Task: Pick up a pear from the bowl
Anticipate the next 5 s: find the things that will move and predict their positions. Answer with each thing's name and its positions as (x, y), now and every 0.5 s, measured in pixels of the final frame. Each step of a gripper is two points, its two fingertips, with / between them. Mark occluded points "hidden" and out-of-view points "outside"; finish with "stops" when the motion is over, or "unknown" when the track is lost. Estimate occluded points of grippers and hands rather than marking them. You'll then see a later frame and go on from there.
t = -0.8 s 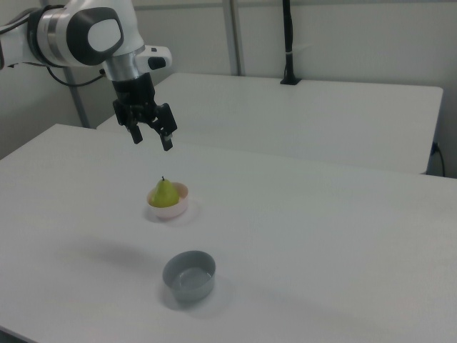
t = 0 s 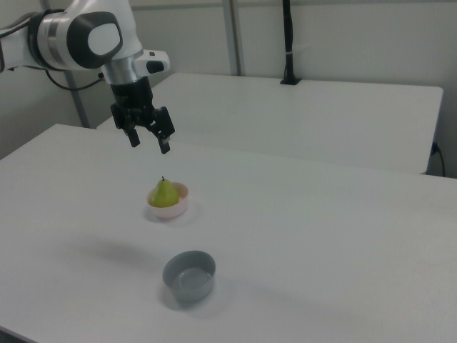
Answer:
green pear: (165, 196) (165, 196) (165, 196) (165, 196) (165, 196) (166, 195) (167, 195) (173, 186) (178, 176) (203, 177) (233, 191)
gripper: (166, 152)/(138, 146) (166, 161)/(138, 157) (174, 177)/(147, 175) (177, 191)/(150, 189) (179, 195)/(152, 193) (177, 197)/(154, 195) (176, 196)/(155, 195) (173, 186)/(152, 184) (174, 169)/(153, 166) (213, 178)/(190, 175) (249, 198)/(226, 195)

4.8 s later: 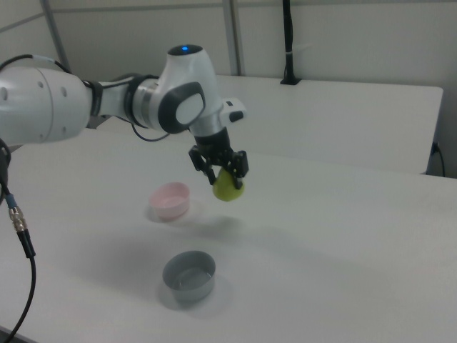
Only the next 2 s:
green pear: (228, 184) (239, 199) (248, 211) stops
gripper: (238, 187)/(214, 183) (256, 209)/(233, 205) (260, 210)/(233, 205) (263, 198)/(233, 193) (230, 165)/(200, 160)

